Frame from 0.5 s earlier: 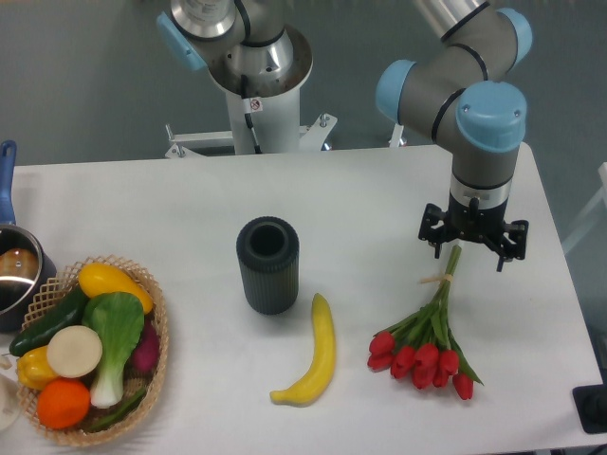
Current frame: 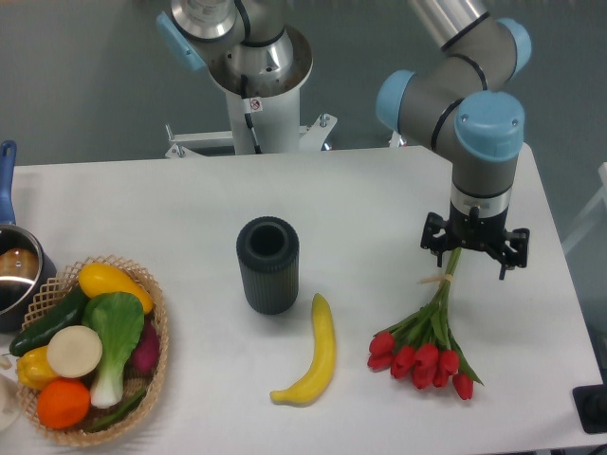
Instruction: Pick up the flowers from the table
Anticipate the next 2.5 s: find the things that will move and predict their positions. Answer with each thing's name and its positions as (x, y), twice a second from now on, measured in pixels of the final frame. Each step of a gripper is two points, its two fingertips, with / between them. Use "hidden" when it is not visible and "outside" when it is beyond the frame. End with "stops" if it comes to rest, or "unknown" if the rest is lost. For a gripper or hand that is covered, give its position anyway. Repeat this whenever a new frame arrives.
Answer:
bunch of red tulips: (427, 337) (427, 337) (427, 337) (430, 334) (455, 324) (480, 314)
gripper: (501, 273)/(444, 262) (481, 310)/(429, 296) (454, 325)/(405, 308) (426, 322)/(426, 322) (457, 303)/(457, 303) (495, 290)/(495, 290)

